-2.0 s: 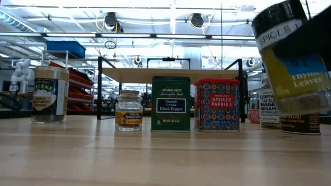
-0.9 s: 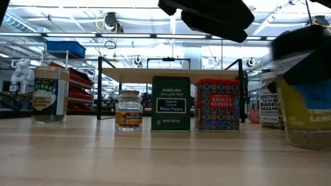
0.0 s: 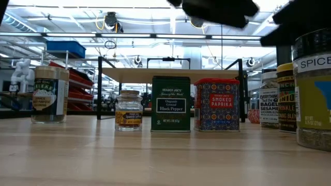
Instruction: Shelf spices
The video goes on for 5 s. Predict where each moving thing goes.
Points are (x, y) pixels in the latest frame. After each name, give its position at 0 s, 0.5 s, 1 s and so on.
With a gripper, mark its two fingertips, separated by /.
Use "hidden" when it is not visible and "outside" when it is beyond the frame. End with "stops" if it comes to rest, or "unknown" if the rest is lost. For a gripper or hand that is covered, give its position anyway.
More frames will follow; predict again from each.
thyme jar with black lid: (325, 90) (325, 90) (325, 90) (322, 90) (318, 91) (312, 91) (300, 92) (287, 94) (276, 93) (266, 94) (261, 96)
robot's left gripper: (247, 25)/(257, 12) outside outside outside outside outside outside outside (234, 3)/outside (230, 7)/outside (230, 7)/outside
robot's right gripper: (273, 26)/(261, 45) outside outside outside/(308, 63) outside/(299, 66) (324, 44)/(297, 63) (317, 44)/(294, 62) (289, 51)/(276, 65) (280, 53)/(272, 63) (264, 65)/(260, 70) (259, 67)/(256, 72)

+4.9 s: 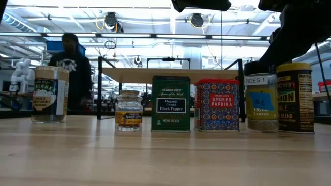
robot's left gripper: (230, 7)/outside (230, 7)/outside (230, 7)/outside (230, 7)/outside (230, 7)/outside (218, 8)/outside outside (164, 14)/(169, 2) (166, 14)/(173, 3) (162, 20)/(167, 17) (163, 37)/(168, 34)
robot's right gripper: (259, 67)/(256, 72) (258, 67)/(256, 72) (256, 66)/(254, 71) (257, 66)/(253, 71) (252, 62)/(250, 67) (250, 34)/(248, 46) (266, 14)/(262, 28) (281, 26)/(270, 36) (277, 21)/(258, 27) (279, 43)/(259, 47) (289, 48)/(263, 55)

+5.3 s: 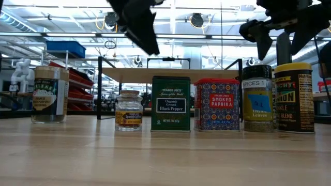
bagel seasoning jar with white label: (275, 100) (275, 100) (275, 100) (275, 100) (277, 99) (289, 98) (310, 95) (320, 95) (318, 99) stops
robot's right gripper: (291, 55)/(261, 60) (289, 78)/(259, 79) (286, 87)/(260, 87) (284, 88)/(263, 88) (275, 84)/(256, 83) (296, 82)/(274, 84) (318, 80)/(292, 82) outside/(306, 80) outside/(307, 87) (328, 86)/(304, 87) outside/(308, 89)

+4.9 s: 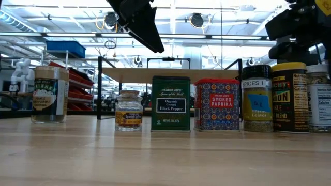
robot's left gripper: (158, 52)/(163, 52) (158, 51)/(162, 52) (135, 24)/(137, 15) (69, 29)/(64, 17) (61, 35)/(49, 32) (63, 51)/(51, 52) (77, 38)/(67, 26) (112, 65)/(101, 61) (112, 28)/(103, 10) (56, 30)/(48, 16) (55, 59)/(46, 53)
robot's right gripper: outside/(308, 89) outside/(309, 85) outside/(318, 59) (302, 27)/(287, 39) (296, 13)/(280, 29) (296, 1)/(278, 21) outside/(269, 11) outside/(268, 10) outside/(268, 14) outside/(267, 15) outside/(267, 15)

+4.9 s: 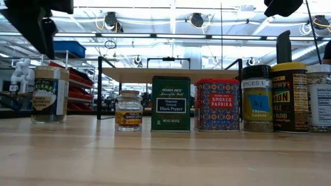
furikake jar with dark label: (50, 95) (50, 95) (50, 95) (51, 95) (52, 95) (50, 95) (48, 94) (54, 84) (80, 50) (127, 15) (157, 8)
robot's left gripper: (53, 59)/(43, 53) (62, 64)/(51, 59) (55, 74)/(42, 73) (62, 75)/(50, 73) (62, 76)/(54, 74) (60, 76)/(51, 73) (55, 82)/(42, 79) (60, 78)/(47, 74) (85, 46)/(74, 33) (128, 8)/outside outside
robot's right gripper: outside/(267, 15) outside/(266, 15) outside/(266, 13) outside/(265, 13) outside/(265, 13) outside/(265, 13) outside/(265, 13) outside/(265, 13) outside/(252, 11) outside outside/(170, 13)

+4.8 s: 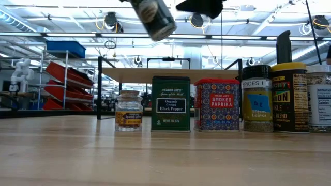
furikake jar with dark label: (152, 11) (164, 4) (168, 4) (171, 4) (171, 4) (172, 5) (174, 6) (181, 2) hidden hidden hidden
robot's left gripper: (149, 5)/outside outside outside outside outside outside outside outside outside outside outside
robot's right gripper: outside/(177, 7) outside/(161, 15) outside/(159, 16) (156, 2)/(159, 15) (156, 3)/(159, 16) (157, 2)/(159, 15) (158, 4)/(160, 17) outside/(166, 7) outside outside outside

